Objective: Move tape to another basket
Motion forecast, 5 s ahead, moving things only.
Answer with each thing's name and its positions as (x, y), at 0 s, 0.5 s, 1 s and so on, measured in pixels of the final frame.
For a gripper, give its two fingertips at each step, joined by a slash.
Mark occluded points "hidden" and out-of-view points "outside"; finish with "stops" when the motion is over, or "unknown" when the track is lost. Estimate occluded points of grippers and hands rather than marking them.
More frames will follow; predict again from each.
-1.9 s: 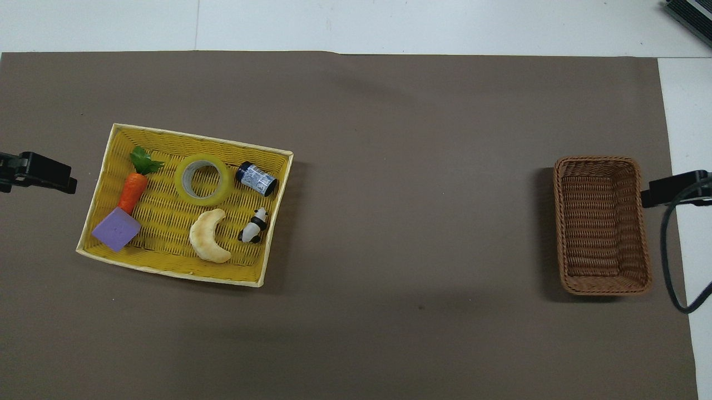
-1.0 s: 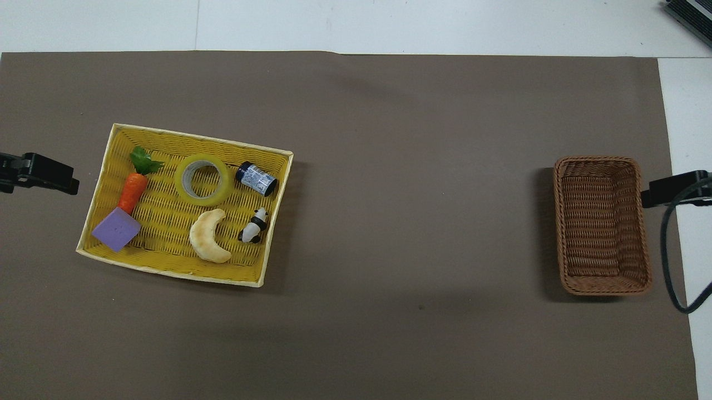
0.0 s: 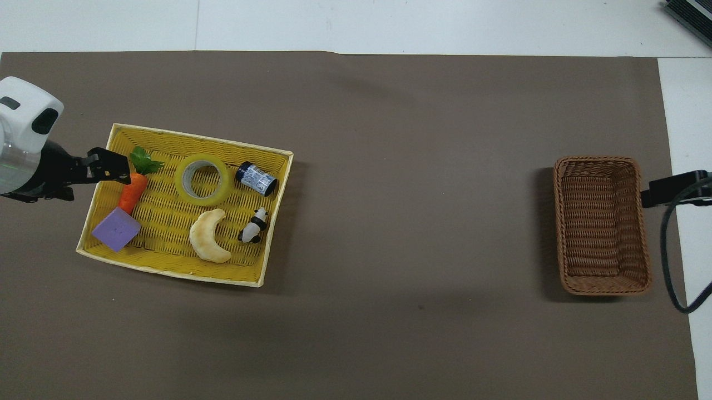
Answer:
yellow tape roll: (204, 180) (204, 180) (204, 180) (207, 183) (210, 182) (200, 170) (195, 166) (232, 177) (305, 201) (377, 228) (396, 224)
robot's left gripper: (123, 177)/(69, 193) (164, 182)/(119, 198) (203, 185)/(169, 199) (205, 193)/(186, 201) (201, 190)/(193, 194) (188, 178)/(178, 182) (168, 174)/(157, 178) (212, 183)/(202, 186) (293, 201)/(284, 204) (363, 232)/(353, 234) (380, 228)/(370, 230)
robot's right gripper: outside/(648, 199) outside/(648, 199) outside/(648, 199) outside/(648, 199) outside/(648, 199) outside/(648, 199) outside/(644, 202) (670, 213)/(607, 210) (534, 208)/(482, 195) (432, 205)/(391, 178) (430, 213)/(389, 195)

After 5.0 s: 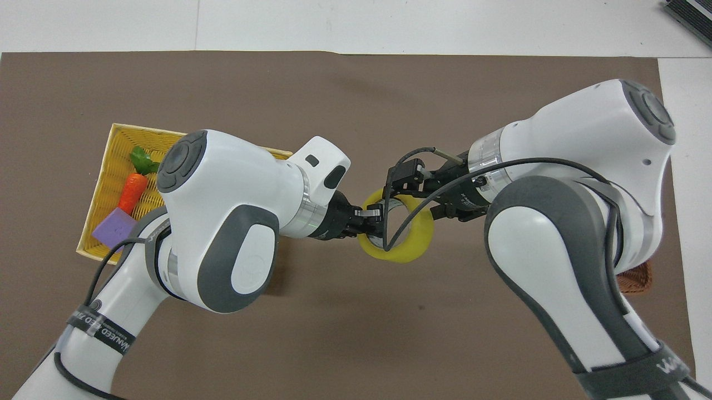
yellow tape roll: (396, 226) (399, 215) (406, 214) (414, 209) (458, 196) (566, 192) (616, 206) (605, 218) (601, 226) stops
robot's left gripper: (380, 228)/(370, 230) (386, 218)/(376, 220) (395, 219)/(384, 222) (387, 184)/(350, 204) (287, 153)/(253, 177) (197, 155)/(153, 166) (116, 172)/(57, 169) (86, 174)/(23, 172) stops
robot's right gripper: (430, 213)/(388, 194) (440, 219)/(399, 206) (420, 218)/(405, 213) (416, 216)/(416, 216) (453, 200)/(453, 200) (592, 191)/(592, 191) (618, 209)/(618, 209) (602, 219)/(602, 219) (603, 227)/(603, 227) (602, 224)/(598, 224) (612, 222)/(593, 223)

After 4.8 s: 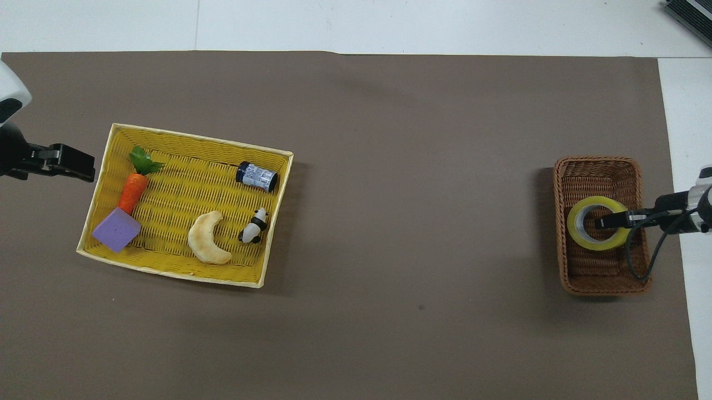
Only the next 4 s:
yellow tape roll: (599, 222) (600, 222) (600, 210) stops
robot's right gripper: (605, 223)/(595, 224) (617, 217)/(593, 217) (623, 177)/(593, 178) (644, 153)/(598, 155) (646, 187)/(588, 180) outside/(655, 196) outside/(649, 218) outside/(645, 224) outside/(648, 218)

